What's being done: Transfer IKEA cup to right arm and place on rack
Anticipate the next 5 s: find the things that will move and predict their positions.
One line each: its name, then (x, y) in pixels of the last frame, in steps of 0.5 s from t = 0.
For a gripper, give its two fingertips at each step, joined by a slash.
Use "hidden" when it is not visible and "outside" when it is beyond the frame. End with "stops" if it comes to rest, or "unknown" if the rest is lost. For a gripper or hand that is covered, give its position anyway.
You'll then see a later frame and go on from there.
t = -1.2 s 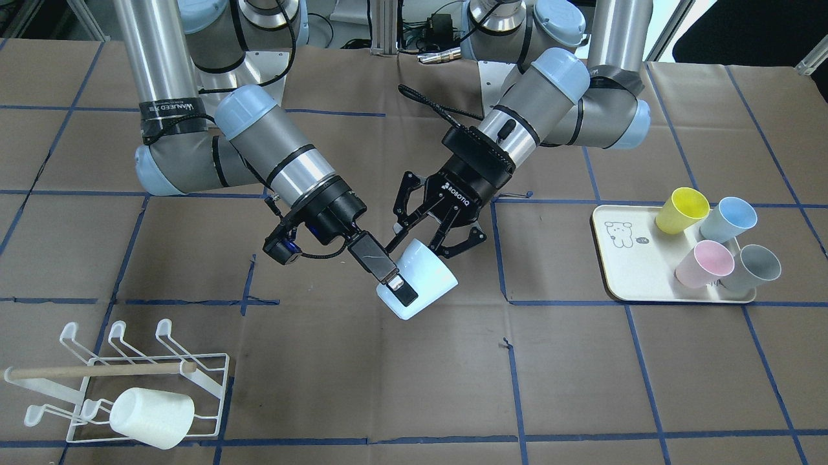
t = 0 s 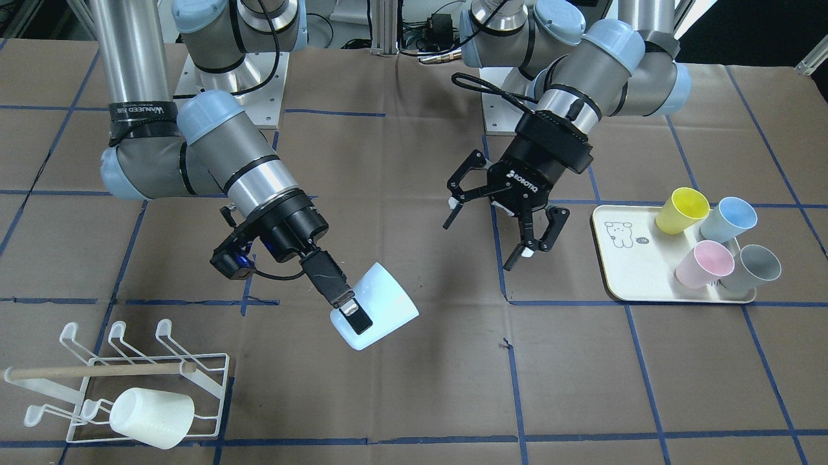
pale blue cup: (375, 306) (294, 340) (184, 367) (85, 391) (23, 405) (21, 413) (19, 421) (27, 416) (43, 417) (58, 418) (58, 418)
robot's left gripper: (497, 268)/(442, 230) (555, 246)/(500, 214) (585, 240)/(533, 222) (586, 219)/(527, 212) (596, 188)/(533, 185) (593, 191)/(531, 187) stops
robot's right gripper: (369, 325)/(368, 320) (289, 357)/(282, 359) (208, 380)/(178, 389) (89, 397)/(32, 405) (11, 409)/outside (4, 417)/outside (16, 429)/outside (32, 425)/outside (37, 423)/outside (42, 417)/outside (21, 413)/outside

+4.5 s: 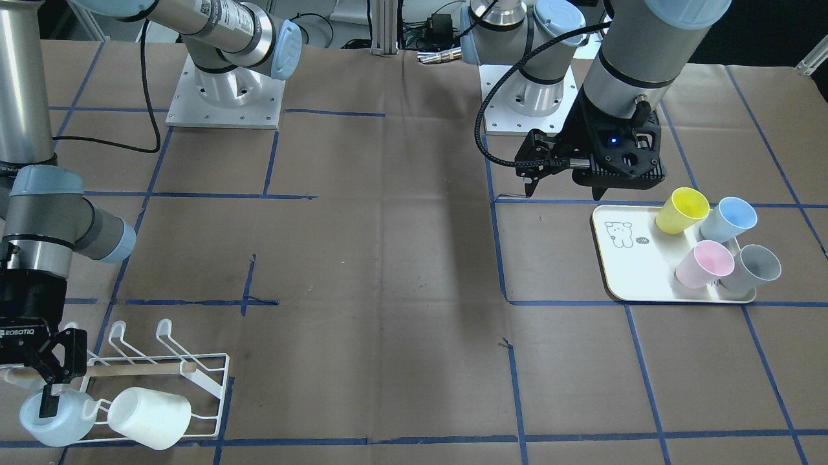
robot's right gripper: (43, 417)/outside (21, 413)/outside (17, 400)/outside (39, 366)/outside (135, 327)/(65, 334) (198, 245)/(135, 249) (224, 184)/(160, 188) (251, 157)/(189, 162) (250, 158)/(187, 159) (247, 164)/(185, 161) (247, 165)/(184, 163)

